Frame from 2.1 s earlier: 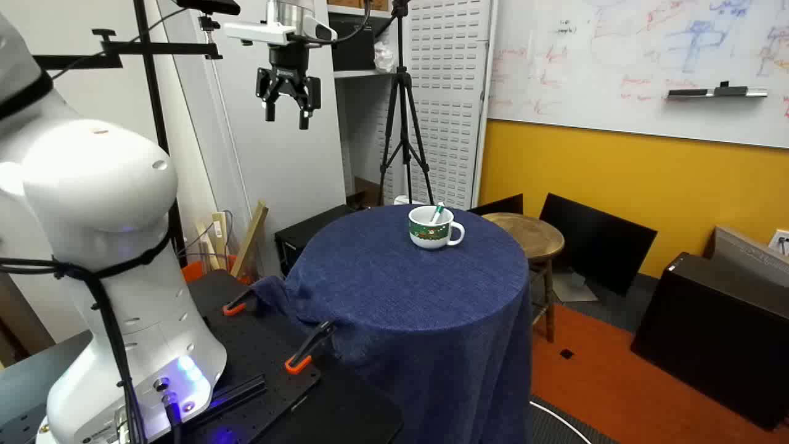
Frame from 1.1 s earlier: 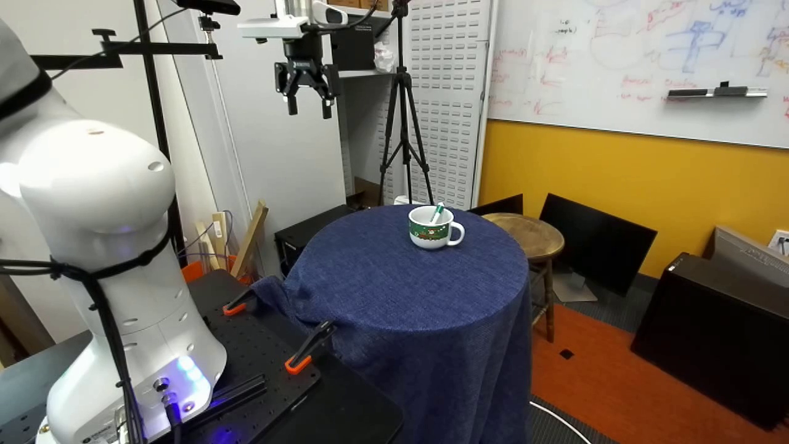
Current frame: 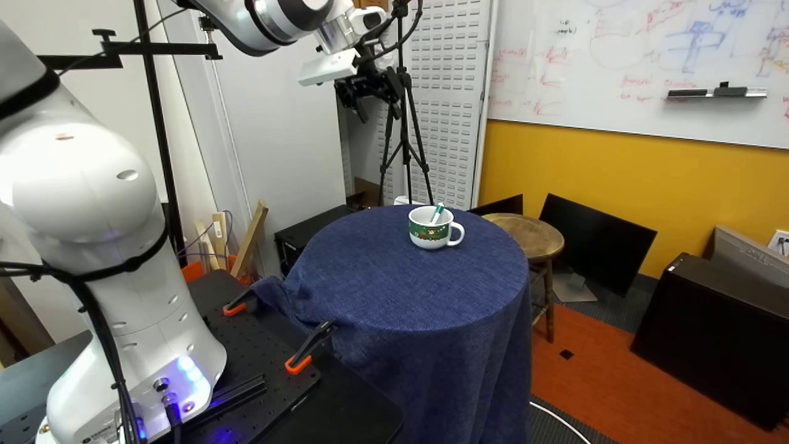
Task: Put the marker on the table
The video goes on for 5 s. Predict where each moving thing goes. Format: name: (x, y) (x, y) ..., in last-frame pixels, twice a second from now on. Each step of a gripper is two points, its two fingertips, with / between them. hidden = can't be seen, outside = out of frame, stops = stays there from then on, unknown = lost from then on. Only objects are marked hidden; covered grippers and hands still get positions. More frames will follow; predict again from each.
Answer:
gripper: (398, 116)/(367, 120) (421, 126)/(391, 130) (428, 149)/(398, 147) (431, 158)/(400, 153) (431, 158)/(400, 153) (427, 170)/(397, 162) (435, 191)/(406, 182) (441, 202)/(411, 195) (443, 205)/(413, 200) (445, 209)/(415, 203) (448, 216)/(419, 210)

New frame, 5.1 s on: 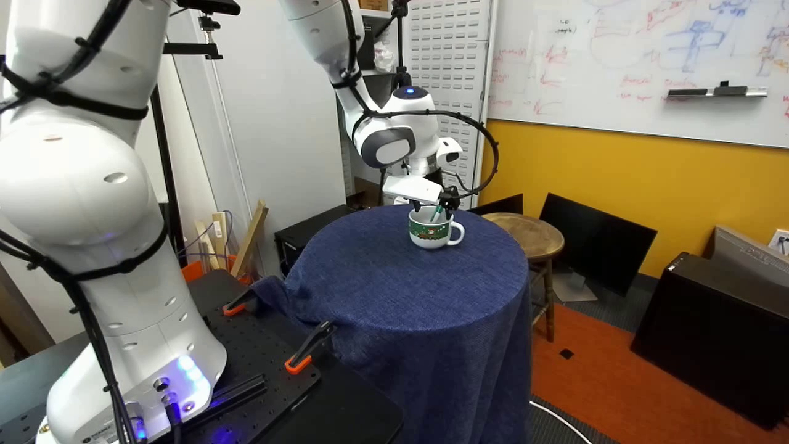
green and white marker: (434, 221) (434, 221) (434, 221) (434, 221) (434, 221) (431, 216) (428, 212) (426, 199) (428, 181) (439, 177) (439, 192)
gripper: (449, 217)/(420, 211) (448, 215)/(423, 210) (448, 215)/(425, 210) (448, 218)/(427, 214) (442, 219)/(433, 218) (439, 218)/(432, 217) (435, 205)/(428, 204) (435, 190)/(428, 190) (437, 168)/(431, 168) (450, 160)/(444, 159) (469, 175)/(463, 173)

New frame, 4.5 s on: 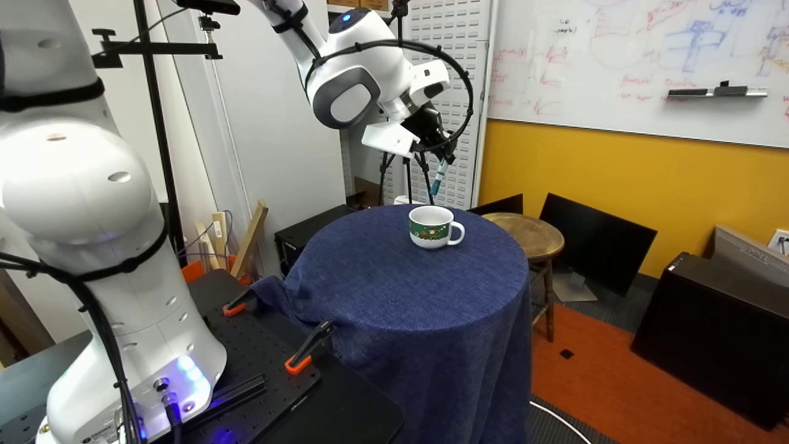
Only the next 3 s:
green and white marker: (440, 176) (439, 193) (437, 210) (437, 224) (437, 236) (442, 258) (449, 277)
gripper: (452, 160)/(445, 159) (469, 177)/(463, 174) (461, 199)/(455, 194) (456, 217)/(451, 212) (459, 233)/(454, 228) (458, 246)/(454, 240) (466, 253)/(456, 235)

